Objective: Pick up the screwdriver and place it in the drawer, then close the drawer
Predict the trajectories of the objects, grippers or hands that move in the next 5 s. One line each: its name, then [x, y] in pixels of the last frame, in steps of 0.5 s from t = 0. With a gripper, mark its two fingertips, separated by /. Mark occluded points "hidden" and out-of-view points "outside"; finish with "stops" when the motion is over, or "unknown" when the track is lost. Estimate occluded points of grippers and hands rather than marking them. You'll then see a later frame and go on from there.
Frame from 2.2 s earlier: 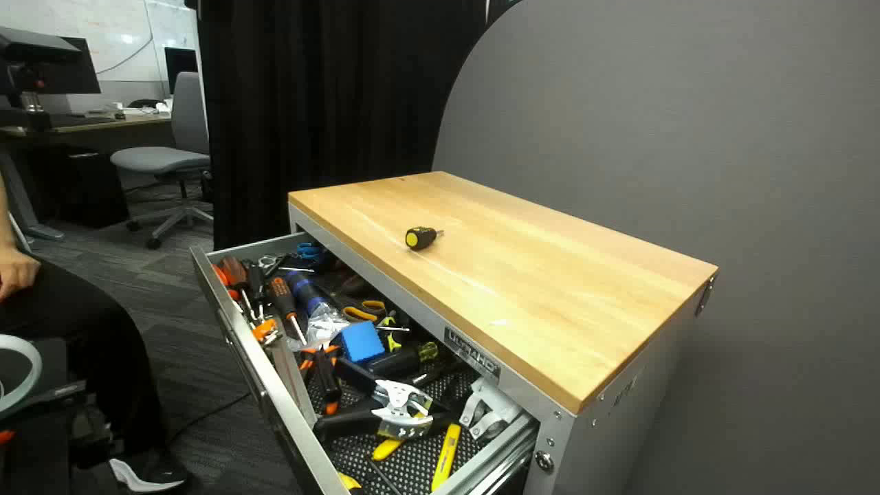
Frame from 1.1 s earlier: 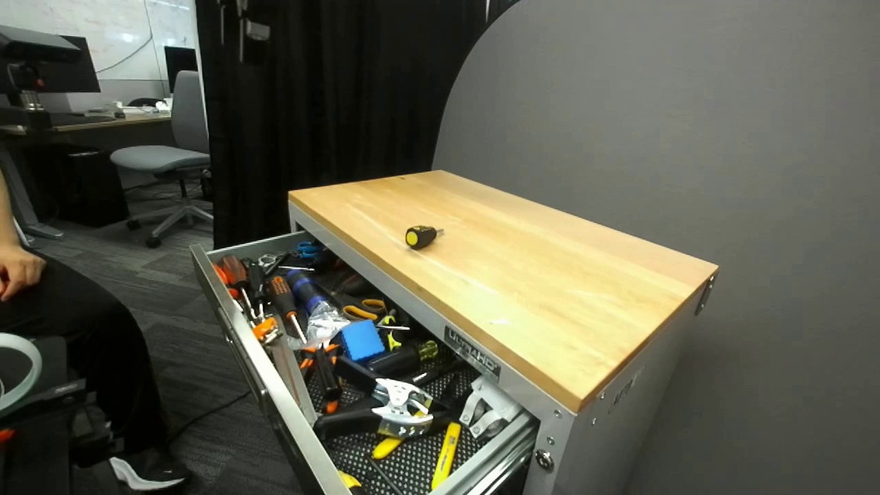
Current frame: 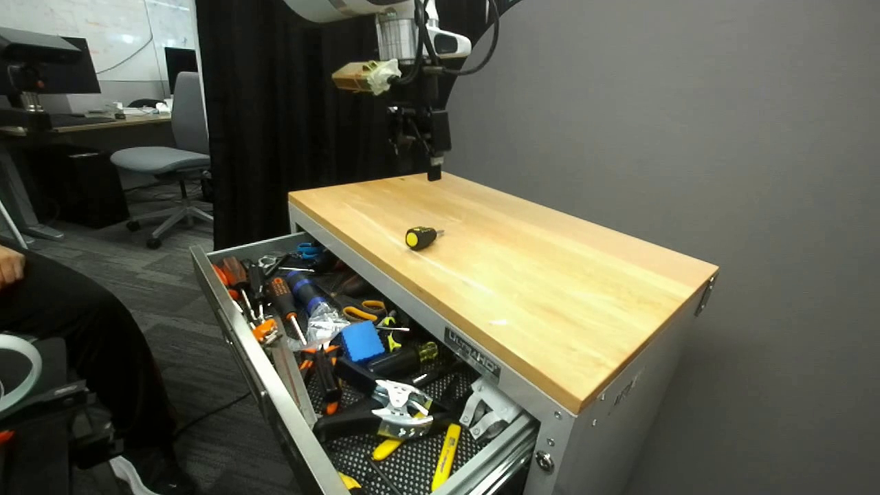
stubby black and yellow screwdriver: [422, 238] [422, 238] [422, 238] [423, 239] [427, 238] [438, 238] [443, 255] [387, 303] [375, 326] [363, 349] [356, 363]
gripper: [437, 181]/[409, 173] [457, 211]/[429, 202] [447, 233]/[420, 222] [435, 251]/[417, 243] [429, 252]/[414, 244] [452, 243]/[438, 234] [447, 270]/[437, 262] [377, 322]/[375, 311] [367, 331]/[370, 316] [348, 332]/[358, 307] [326, 341]/[337, 312]

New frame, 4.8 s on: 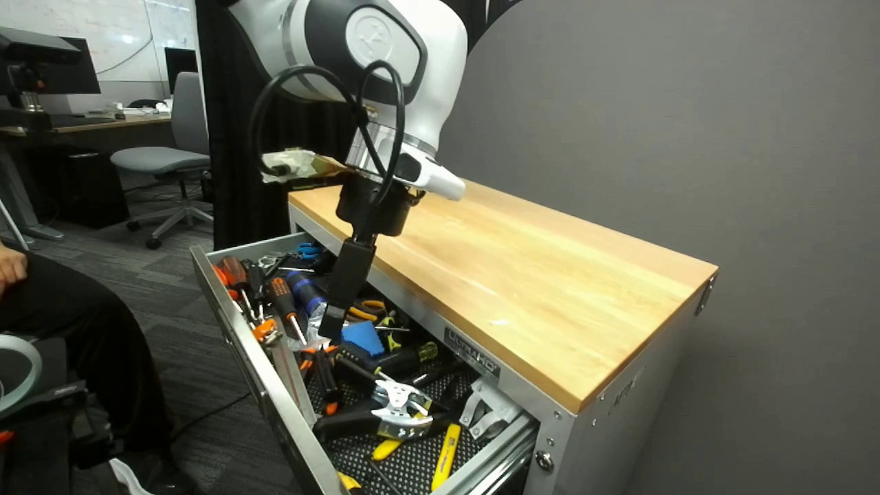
metal tool drawer: [355, 371] [355, 371] [355, 371] [355, 371] [356, 371] [363, 370] [379, 367] [396, 364] [407, 360] stops
gripper: [331, 339]/[342, 312] [308, 345]/[311, 305] [260, 380]/[269, 325] [214, 435]/[239, 371] [231, 454]/[244, 422] [267, 424]/[268, 423] [313, 401]/[314, 400] [355, 376]/[356, 375] [366, 352]/[367, 351] [357, 342]/[357, 341] [366, 306]/[366, 305]

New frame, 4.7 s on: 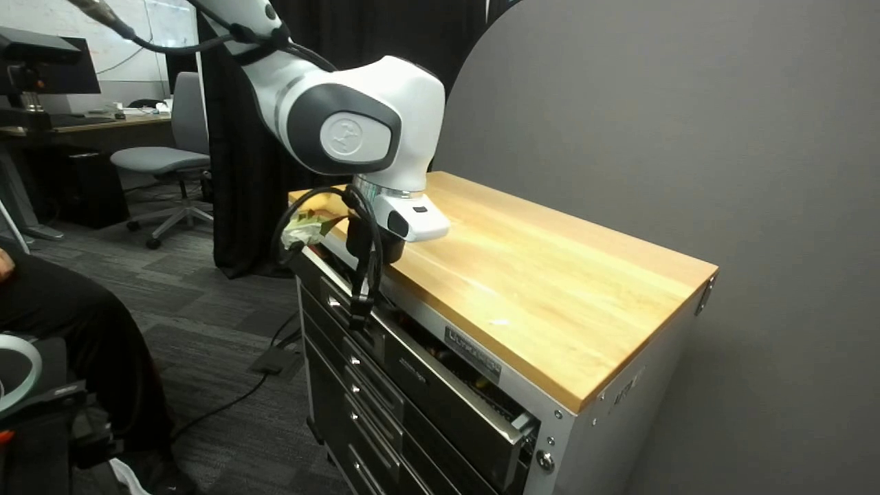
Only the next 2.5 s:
gripper: [357, 331]/[357, 330] [365, 290]/[365, 289] [313, 298]/[312, 297] [298, 312]/[298, 311] [316, 269]/[314, 267] [346, 217]/[328, 205]

